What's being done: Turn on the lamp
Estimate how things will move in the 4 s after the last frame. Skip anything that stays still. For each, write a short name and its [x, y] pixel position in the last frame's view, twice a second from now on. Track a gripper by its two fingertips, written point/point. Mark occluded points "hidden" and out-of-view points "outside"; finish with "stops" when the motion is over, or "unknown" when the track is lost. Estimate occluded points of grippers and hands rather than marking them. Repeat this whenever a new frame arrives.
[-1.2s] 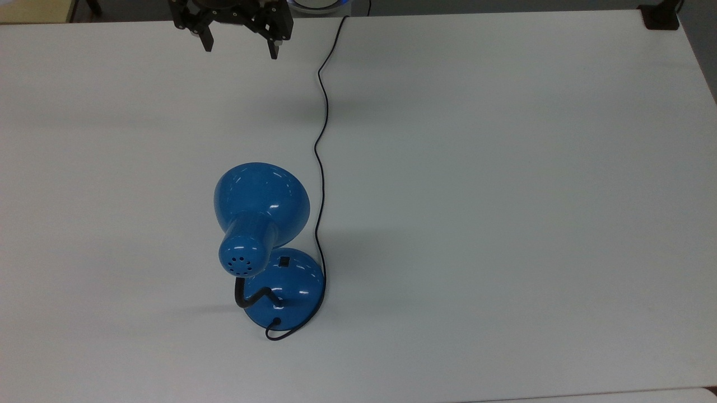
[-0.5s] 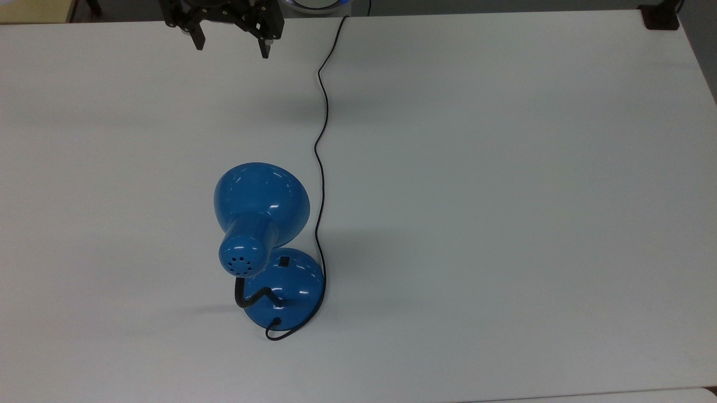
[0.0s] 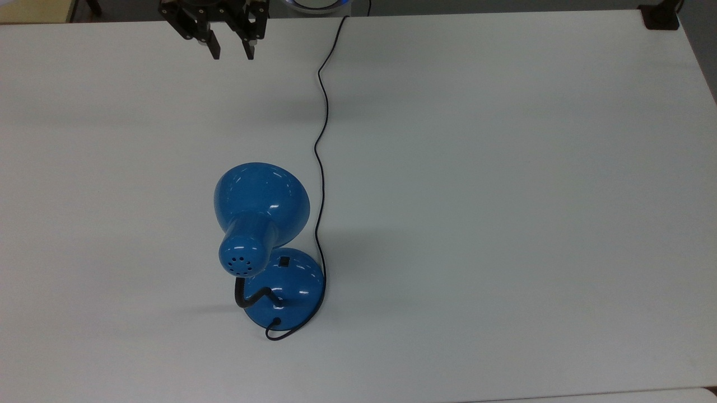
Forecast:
gripper: [219, 57]/[251, 56] [237, 80]/[238, 80] [248, 168]/[248, 168] [278, 233]/[278, 233] [278, 249]/[279, 249] [285, 260]/[286, 260] [293, 270]/[293, 270] [294, 271]/[294, 271] [293, 206]/[293, 206]

